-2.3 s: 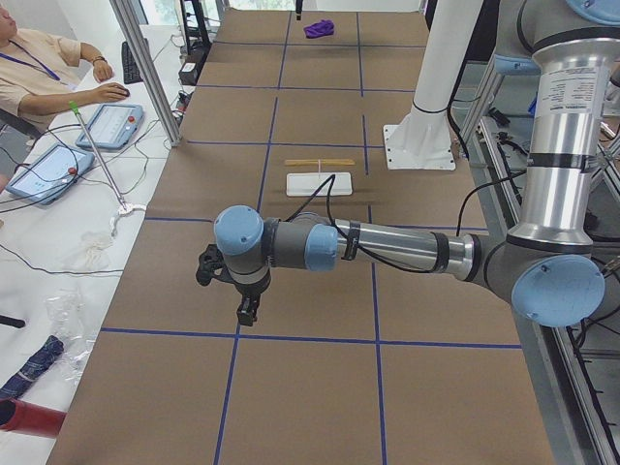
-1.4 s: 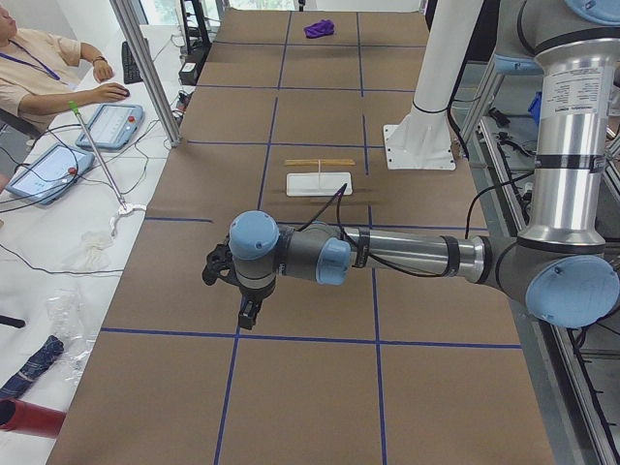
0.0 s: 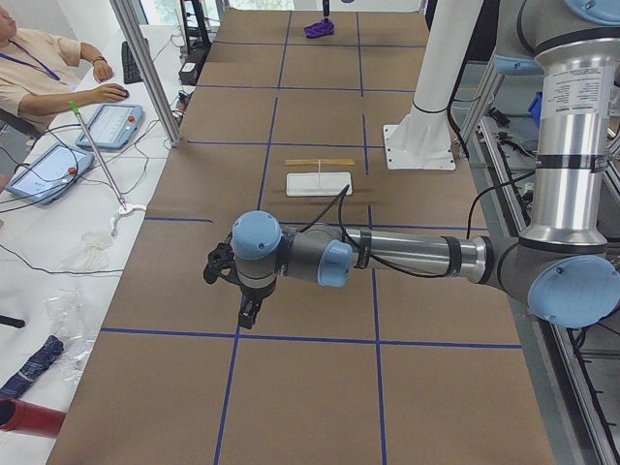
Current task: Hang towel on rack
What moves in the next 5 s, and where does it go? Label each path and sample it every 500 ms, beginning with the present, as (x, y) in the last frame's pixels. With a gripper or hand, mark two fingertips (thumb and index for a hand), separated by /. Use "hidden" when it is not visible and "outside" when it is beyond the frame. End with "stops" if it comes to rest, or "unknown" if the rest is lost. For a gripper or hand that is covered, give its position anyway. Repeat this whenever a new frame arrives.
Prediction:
purple towel: (319, 29) (319, 29) (319, 29) (319, 29) (319, 29) (319, 29) (319, 29) (319, 29) (319, 24) (315, 23) (304, 30)
robot's left gripper: (251, 321)/(265, 288) (251, 320)/(265, 287) (250, 319)/(265, 287) (250, 318)/(264, 285) (249, 316)/(264, 284) (249, 316)/(264, 284) (250, 317)/(264, 284) (249, 317)/(264, 284) (246, 312)/(262, 280) (223, 274)/(242, 244) (212, 223)/(226, 193)
robot's right gripper: (323, 18)/(322, 11) (330, 19)/(330, 14) (329, 18)/(329, 13) (325, 18)/(326, 13) (325, 19)/(326, 14) (326, 19)/(326, 15) (326, 19)/(326, 17) (326, 18)/(326, 18) (319, 5)/(319, 5) outside outside

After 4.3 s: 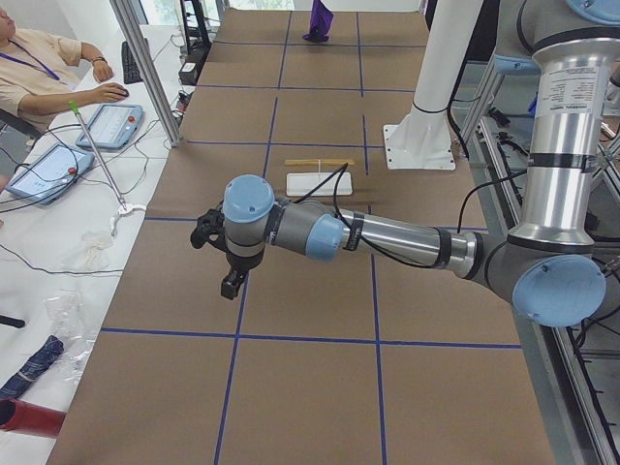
purple towel: (319, 20) (308, 27) (298, 34) (294, 43) (300, 56) hidden hidden (305, 78) (307, 81) (306, 87) (306, 94)
robot's left gripper: (233, 292)/(251, 262) (213, 242)/(229, 212) (220, 192)/(228, 162) (248, 142)/(245, 113) (275, 113)/(264, 85) (293, 92)/(277, 69) (303, 81)/(283, 63) (305, 81)/(287, 65) (309, 78)/(293, 63) (307, 76)/(295, 65) (302, 69)/(301, 69)
robot's right gripper: outside outside outside (290, 11)/(290, 11) (296, 27)/(296, 27) (300, 42)/(300, 42) (302, 45)/(302, 45) stops

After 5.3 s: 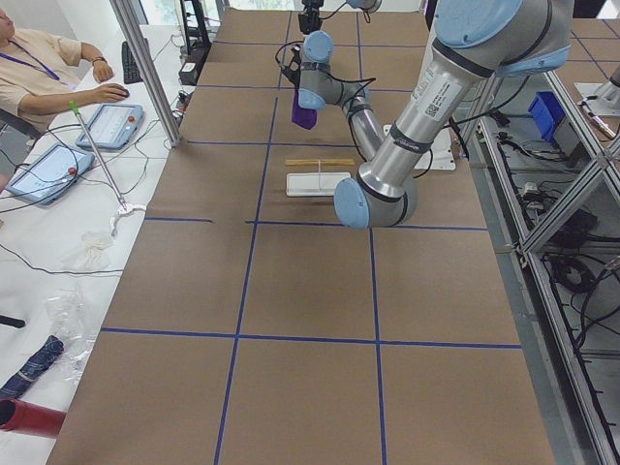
purple towel: (305, 98) (308, 111) (312, 127) (318, 147) (316, 160) (313, 170) (315, 172) stops
hand on the right: (117, 86)/(129, 91) (117, 86)/(129, 91) (117, 86)/(129, 91) (117, 86)/(129, 91) (117, 86)/(128, 92) (116, 86)/(127, 91) (110, 81)/(120, 86) (103, 77)/(112, 81) (99, 74)/(107, 77) stops
robot's left gripper: (304, 65)/(303, 64) (309, 75)/(309, 74) (318, 108)/(318, 107) (322, 133)/(322, 132) (311, 153)/(311, 153) (305, 175)/(305, 174) (306, 198)/(300, 176) (288, 230)/(288, 202) (258, 292)/(269, 264) (246, 324)/(259, 291) (270, 337)/(280, 302)
robot's right gripper: (306, 48)/(308, 48) (296, 42)/(306, 43) (286, 40)/(297, 40) (284, 42)/(295, 41) (284, 42)/(295, 42) (283, 42)/(294, 41) (282, 40)/(293, 39) (282, 33)/(288, 28) (286, 23)/(287, 13) (292, 15)/(290, 5) (299, 12)/(297, 5)

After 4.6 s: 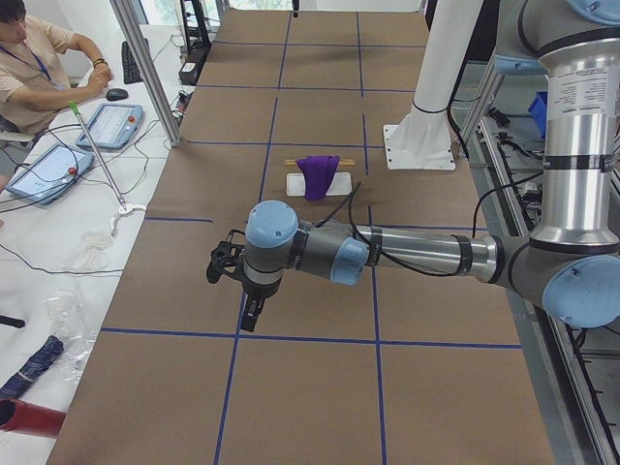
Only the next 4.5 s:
robot's left gripper: (250, 326)/(262, 292) (273, 339)/(283, 303) (282, 336)/(290, 301) (290, 326)/(294, 291) (292, 319)/(297, 285) (284, 332)/(295, 300) (289, 334)/(300, 301) (282, 324)/(294, 292) stops

